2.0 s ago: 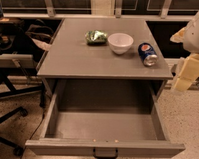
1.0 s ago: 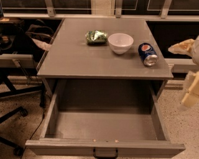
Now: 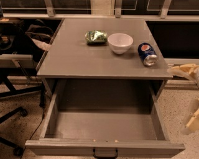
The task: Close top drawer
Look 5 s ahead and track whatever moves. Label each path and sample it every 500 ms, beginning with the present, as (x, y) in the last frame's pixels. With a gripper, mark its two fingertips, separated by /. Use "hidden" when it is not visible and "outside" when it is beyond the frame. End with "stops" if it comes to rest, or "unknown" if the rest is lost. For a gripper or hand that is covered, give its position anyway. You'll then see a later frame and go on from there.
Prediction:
robot gripper with cream fingers: (168, 71)/(184, 132) (169, 75)/(177, 134) (169, 79)/(173, 136) (168, 85)/(169, 136) (166, 96)/(166, 127) (163, 107)/(164, 119) (162, 115)/(163, 118) (163, 125)/(164, 129) (162, 134)/(163, 138) (159, 140)/(159, 143) (157, 143)/(157, 146)

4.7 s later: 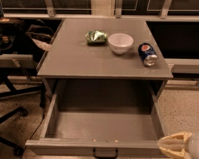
gray drawer with black handle: (105, 116) (105, 116) (105, 116) (105, 116) (105, 116) (105, 116) (105, 116) (105, 113) (105, 109) (105, 105) (105, 99)
robot gripper with cream fingers: (158, 142)/(158, 145) (156, 144)/(157, 147) (155, 146)/(155, 149) (154, 149)/(154, 151) (152, 152)/(153, 155) (150, 153)/(151, 155) (148, 154)/(149, 156) (145, 151)/(146, 153) (143, 143)/(143, 145) (142, 136)/(143, 138) (141, 126)/(141, 128)

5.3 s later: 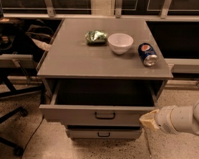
gray drawer with black handle: (105, 94) (105, 94) (105, 94) (105, 94) (105, 94) (105, 94) (105, 94) (104, 89) stops
robot gripper with cream fingers: (140, 118)/(140, 120) (138, 113)/(138, 115) (135, 103)/(136, 105) (140, 108)/(141, 109) (145, 112)/(146, 114) (143, 115)/(143, 117) (138, 116)/(139, 118) (133, 104)/(134, 106) (133, 101)/(133, 103) (132, 100)/(133, 101) (132, 102)/(133, 104)

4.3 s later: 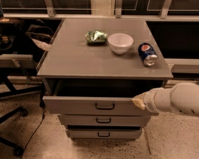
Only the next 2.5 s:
gray drawer with black handle: (104, 88) (104, 88) (104, 88) (104, 87) (104, 84) (104, 83)
robot gripper with cream fingers: (132, 99)/(133, 101) (132, 101)/(133, 103) (132, 104)/(133, 106) (130, 105)/(131, 106) (124, 97)/(125, 99) (123, 94)/(124, 96)

